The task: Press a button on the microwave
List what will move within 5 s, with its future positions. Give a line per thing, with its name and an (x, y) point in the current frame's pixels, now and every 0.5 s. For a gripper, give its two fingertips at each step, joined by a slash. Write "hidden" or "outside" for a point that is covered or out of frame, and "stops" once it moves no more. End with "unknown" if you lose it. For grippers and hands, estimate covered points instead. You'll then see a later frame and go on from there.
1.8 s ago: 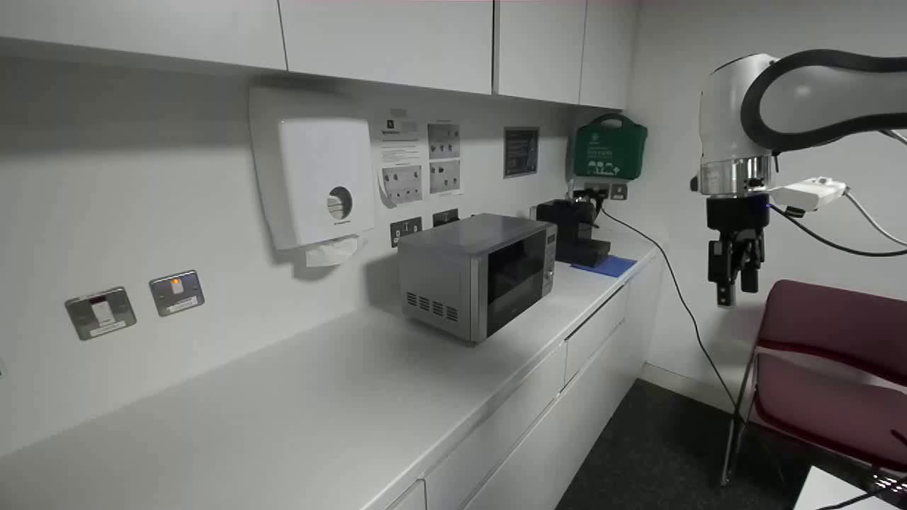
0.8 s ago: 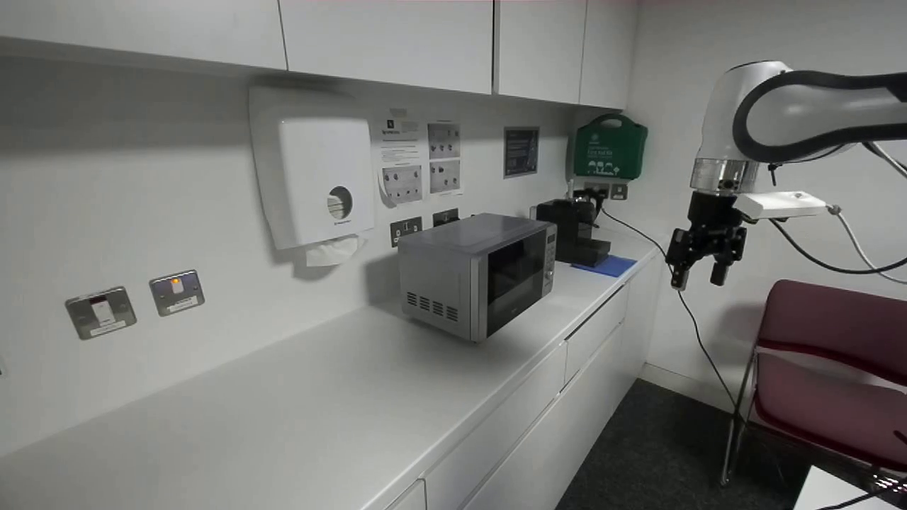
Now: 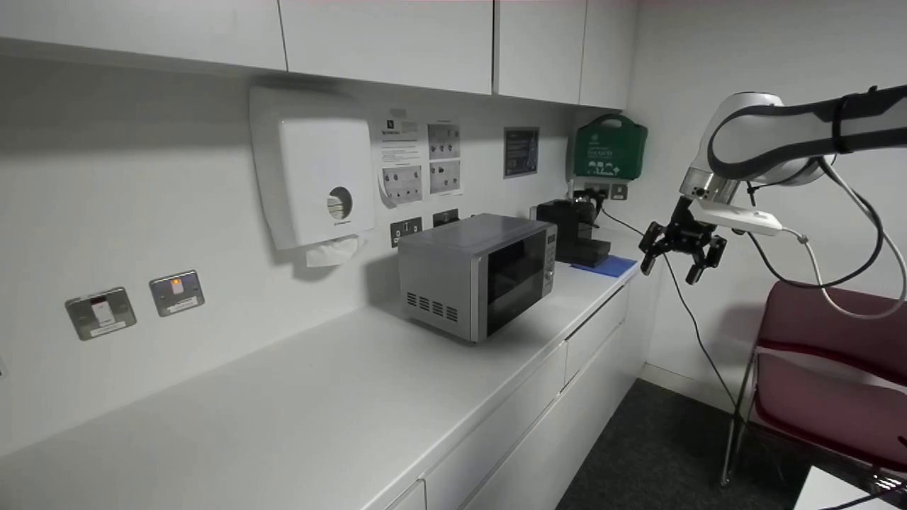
gripper: (687, 282)/(646, 274) (670, 272)/(631, 261) (655, 257)/(625, 240) (647, 237)/(624, 215) (646, 235)/(623, 213) (646, 235)/(623, 213) (629, 230)/(609, 206) (595, 202)/(581, 175) (606, 196)/(600, 166) (604, 200)/(599, 170) (599, 205)/(593, 175)

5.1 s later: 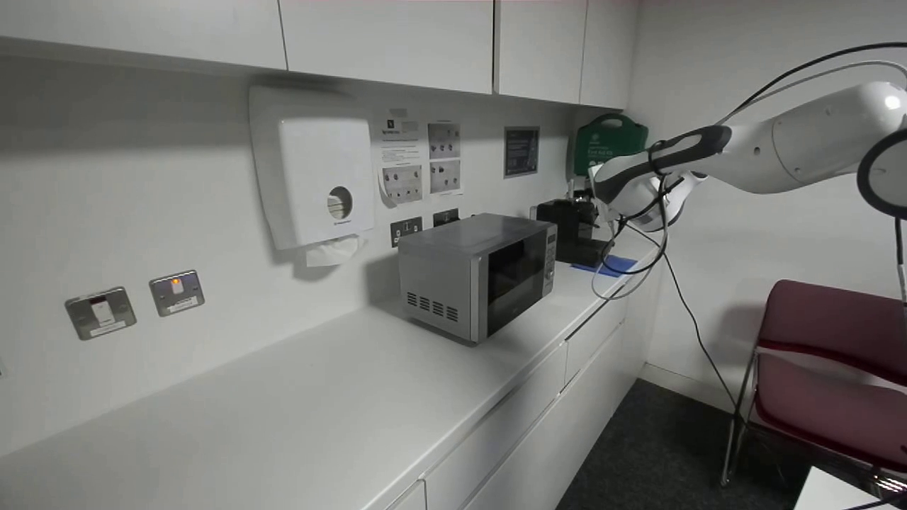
gripper: (594, 211)/(587, 181) (586, 215)/(577, 186) (623, 233)/(612, 205) (621, 237)/(606, 214) (607, 234)/(599, 209) (596, 249)/(592, 222) (584, 260)/(581, 234) (577, 251)/(576, 242) (572, 245)/(572, 245) (563, 253)/(563, 253) (558, 251)/(558, 251)

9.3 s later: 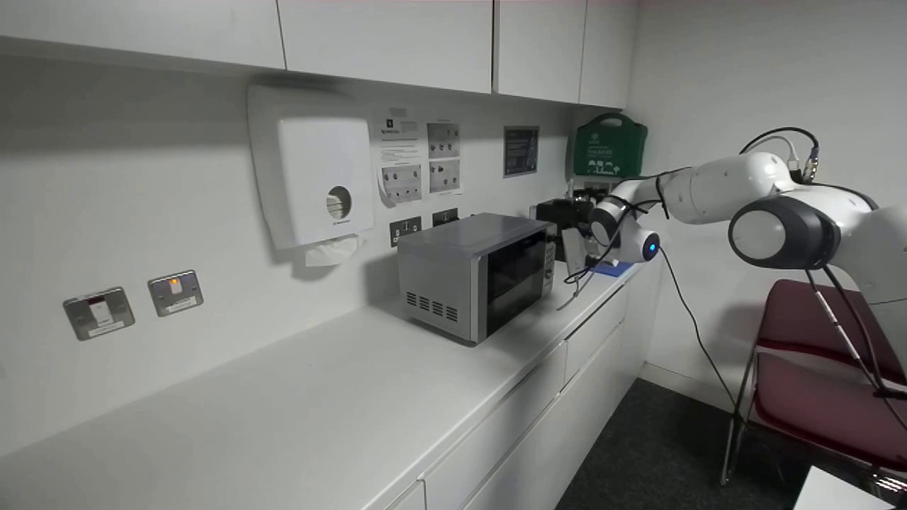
gripper: (554, 242)/(554, 242) (552, 252)/(552, 252) (555, 252)/(555, 252) (549, 252)/(549, 252) (550, 253)/(550, 253) (553, 253)/(553, 253) (552, 252)/(552, 252) (551, 251)/(551, 251) (563, 258)/(563, 258) (595, 269)/(595, 269) (618, 334)/(618, 334)

